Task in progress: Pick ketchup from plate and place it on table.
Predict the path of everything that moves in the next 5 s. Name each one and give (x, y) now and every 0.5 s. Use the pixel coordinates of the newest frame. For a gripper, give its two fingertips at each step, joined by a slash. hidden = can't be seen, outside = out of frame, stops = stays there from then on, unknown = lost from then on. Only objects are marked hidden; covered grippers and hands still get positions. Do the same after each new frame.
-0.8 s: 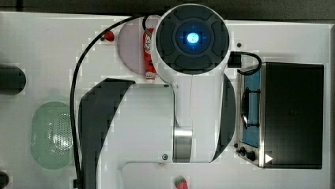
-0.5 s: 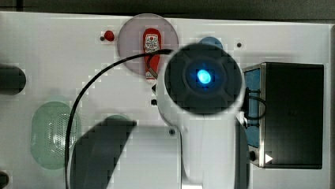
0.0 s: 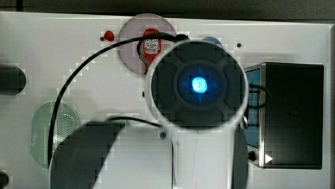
red ketchup bottle: (152, 52) (152, 52) hidden hidden hidden hidden hidden hidden hidden hidden (194, 48)
gripper: (189, 109)/(161, 82) (181, 91)/(156, 73) (174, 81)/(149, 72) (167, 68)/(143, 64) (167, 66)/(146, 64) (164, 59)/(144, 57) (162, 56)/(146, 55) (160, 53)/(146, 52) (164, 53)/(148, 51) (174, 43)/(154, 37) (204, 66)/(185, 57)

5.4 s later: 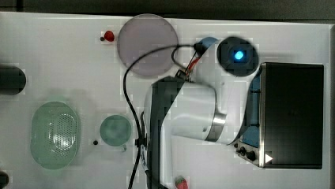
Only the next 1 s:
red ketchup bottle: (202, 71) (187, 92) (180, 98)
gripper: (202, 97)/(185, 87) (191, 109)/(176, 102) (187, 114)/(172, 106)

